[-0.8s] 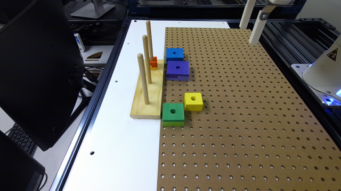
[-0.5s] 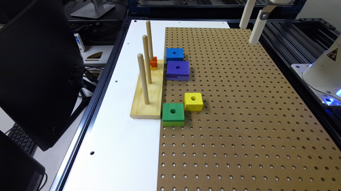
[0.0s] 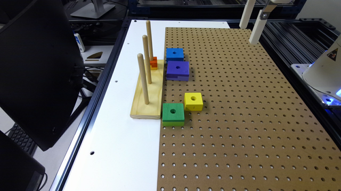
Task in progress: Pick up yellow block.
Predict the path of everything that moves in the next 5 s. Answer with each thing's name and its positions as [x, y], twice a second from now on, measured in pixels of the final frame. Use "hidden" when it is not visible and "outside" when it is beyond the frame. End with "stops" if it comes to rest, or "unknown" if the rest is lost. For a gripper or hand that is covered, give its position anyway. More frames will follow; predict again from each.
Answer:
gripper: [247, 28] [246, 28] [239, 31] [228, 35] [224, 39] [216, 43] [212, 47] [205, 65] [203, 69] [201, 75] [198, 74]

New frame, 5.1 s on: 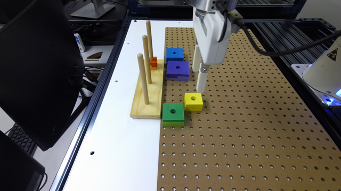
yellow block: [193, 102] [193, 102] [193, 102] [193, 102] [193, 102] [193, 102] [193, 102] [193, 101] [193, 100] [193, 95] [195, 86]
gripper: [197, 75] [193, 85] [192, 86] [192, 91] [192, 94] [191, 96] [190, 97] [189, 100] [189, 100] [189, 97] [191, 87]

